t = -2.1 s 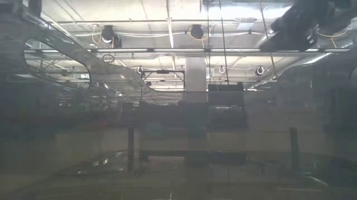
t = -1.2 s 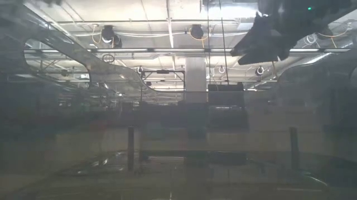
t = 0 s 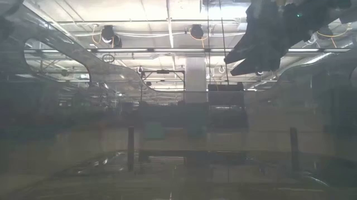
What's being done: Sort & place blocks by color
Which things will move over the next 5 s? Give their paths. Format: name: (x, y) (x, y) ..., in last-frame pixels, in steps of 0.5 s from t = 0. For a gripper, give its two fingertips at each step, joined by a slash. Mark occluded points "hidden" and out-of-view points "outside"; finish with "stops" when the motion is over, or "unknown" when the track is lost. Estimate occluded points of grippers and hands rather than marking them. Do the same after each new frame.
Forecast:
teal block: (196, 131) (196, 131) (196, 131) (196, 131) (196, 131) (202, 128) (224, 129) (248, 129) stops
robot's left gripper: outside outside outside (97, 39)/(104, 2) (120, 41)/(125, 10) (121, 39)/(125, 8) (121, 39)/(125, 8) stops
robot's right gripper: (224, 70)/(231, 80) (224, 86)/(232, 92) (214, 72)/(222, 82) (199, 91)/(206, 93) (193, 110)/(200, 107) (192, 112)/(199, 109) (199, 123)/(214, 129) (205, 129)/(221, 136) (208, 109)/(224, 115) (230, 107)/(242, 116) (237, 127)/(252, 135)

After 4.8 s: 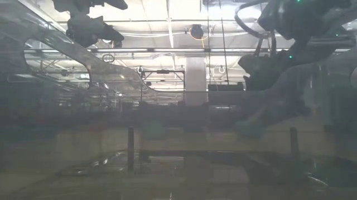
teal block: (249, 129) (253, 129) (236, 106) (219, 82) (208, 66) (201, 54) (195, 46) (191, 53) (179, 68) (176, 83) hidden
robot's left gripper: (124, 39)/(126, 10) (124, 39)/(125, 11) (125, 39)/(126, 11) (135, 44)/(138, 21) (155, 28)/(155, 13) (160, 40)/(164, 31) (158, 50)/(164, 48) (153, 56)/(160, 55) (152, 58)/(158, 56) (151, 61)/(158, 59) (148, 69)/(155, 66)
robot's right gripper: (238, 127)/(252, 135) (244, 137)/(256, 140) (248, 145)/(254, 144) (238, 120)/(241, 120) (195, 51)/(198, 53) (192, 48)/(195, 50) (194, 55)/(197, 56) (192, 64)/(195, 65) (178, 77)/(181, 79) (177, 95)/(180, 97) (176, 97)/(182, 100)

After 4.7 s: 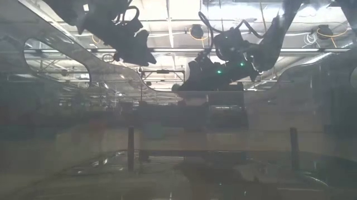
robot's left gripper: (149, 65)/(156, 62) (149, 68)/(155, 66) (150, 69)/(156, 65) (152, 64)/(159, 56) (153, 60)/(159, 50) (153, 59)/(159, 49) (153, 59)/(159, 49) (153, 60)/(159, 50) (153, 59)/(159, 50) (153, 60)/(159, 50) (151, 62)/(157, 52)
robot's right gripper: (177, 97)/(181, 99) (177, 89)/(184, 94) (195, 73)/(201, 83) (191, 101)/(198, 106) (178, 114)/(186, 117) (178, 123)/(186, 125) (172, 129)/(180, 129) (171, 135)/(179, 133) (176, 140)/(181, 138) (176, 138)/(180, 137) (190, 108)/(193, 107)

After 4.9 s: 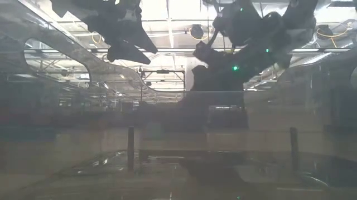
robot's left gripper: (151, 62)/(157, 52) (151, 62)/(157, 52) (151, 62)/(157, 52) (151, 61)/(157, 51) (146, 67)/(152, 57) (140, 78)/(144, 66) (146, 95)/(133, 100) (161, 106)/(142, 120) (161, 113)/(143, 127) (162, 109)/(142, 122) (168, 125)/(146, 136)
robot's right gripper: (181, 113)/(185, 112) (224, 85)/(227, 82) (259, 102)/(264, 99) (272, 111)/(277, 108) (263, 107)/(274, 104) (235, 71)/(244, 78) (234, 69)/(241, 76) stops

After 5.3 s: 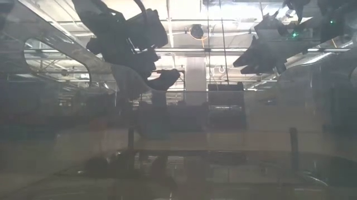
green block: (154, 131) (161, 132) (174, 116) hidden hidden hidden hidden hidden hidden hidden hidden
robot's left gripper: (167, 126)/(145, 137) (159, 130)/(150, 134) (174, 110)/(172, 110) (181, 60)/(184, 60) (161, 86)/(168, 86) (171, 88)/(172, 88) (155, 81)/(156, 81) (83, 86)/(89, 86) (50, 107)/(59, 106) (36, 130)/(53, 128) (39, 130)/(56, 127)

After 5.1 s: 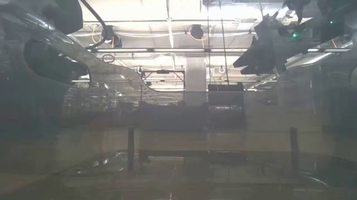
robot's left gripper: (38, 129)/(57, 126) (34, 127)/(55, 124) (36, 129)/(56, 128) (47, 135)/(59, 135) (54, 134)/(57, 134) (119, 99)/(122, 98) (178, 24)/(179, 20) (186, 28)/(188, 25) (205, 24)/(207, 20) (208, 19)/(210, 15) (208, 18)/(210, 14)
robot's right gripper: (234, 70)/(241, 75) (234, 70)/(241, 75) (234, 70)/(241, 75) (234, 70)/(241, 75) (234, 70)/(241, 75) (234, 72)/(241, 74) (230, 60)/(237, 65) (225, 27)/(227, 44) (217, 18)/(217, 38) (213, 23)/(213, 44) (200, 21)/(201, 37)

